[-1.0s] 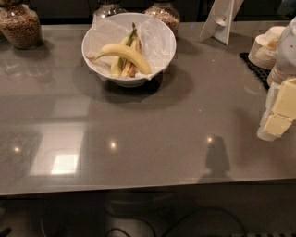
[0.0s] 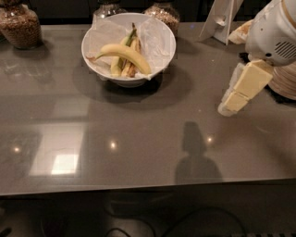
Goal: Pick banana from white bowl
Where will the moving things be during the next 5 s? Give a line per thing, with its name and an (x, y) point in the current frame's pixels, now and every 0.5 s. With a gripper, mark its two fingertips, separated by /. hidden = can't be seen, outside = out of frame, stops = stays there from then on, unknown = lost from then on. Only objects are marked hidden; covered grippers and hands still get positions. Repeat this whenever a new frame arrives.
robot gripper: (230, 110)/(223, 112) (193, 87)/(187, 89) (170, 76)/(165, 76) (161, 75)/(156, 74) (141, 70)/(136, 70) (131, 64)/(128, 60) (129, 62)/(129, 54) (127, 64)/(131, 52) (124, 65)/(130, 50) (124, 63)/(129, 50) (124, 60)/(130, 46)

